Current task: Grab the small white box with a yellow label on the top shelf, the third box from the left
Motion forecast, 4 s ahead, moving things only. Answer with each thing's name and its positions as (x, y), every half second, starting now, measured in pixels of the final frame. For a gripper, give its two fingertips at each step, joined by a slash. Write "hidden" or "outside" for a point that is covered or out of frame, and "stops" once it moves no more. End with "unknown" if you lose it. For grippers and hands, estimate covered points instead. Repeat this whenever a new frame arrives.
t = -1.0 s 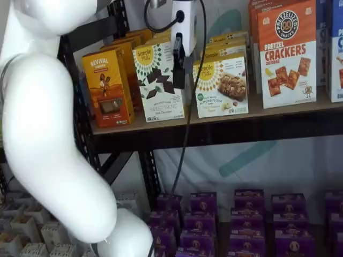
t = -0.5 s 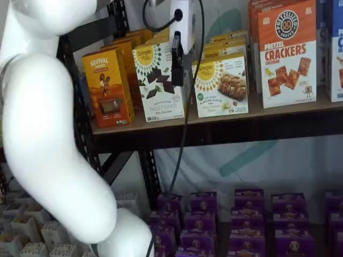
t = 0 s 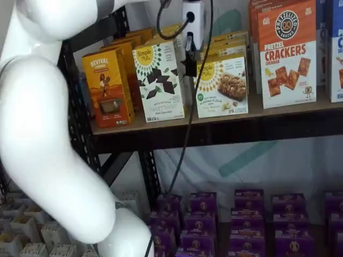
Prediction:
small white and yellow almond flour bars box: (221, 86) (221, 86) (221, 86) (221, 86) (221, 86) (220, 86) (220, 86) (216, 87) (213, 87)
gripper: (192, 75)/(198, 52) (205, 77)/(210, 56) (208, 82)/(213, 64) (210, 85)/(214, 71) (210, 86)/(213, 75) (209, 85)/(211, 77) (210, 84)/(211, 78) (208, 82)/(210, 76) (197, 86)/(199, 79)

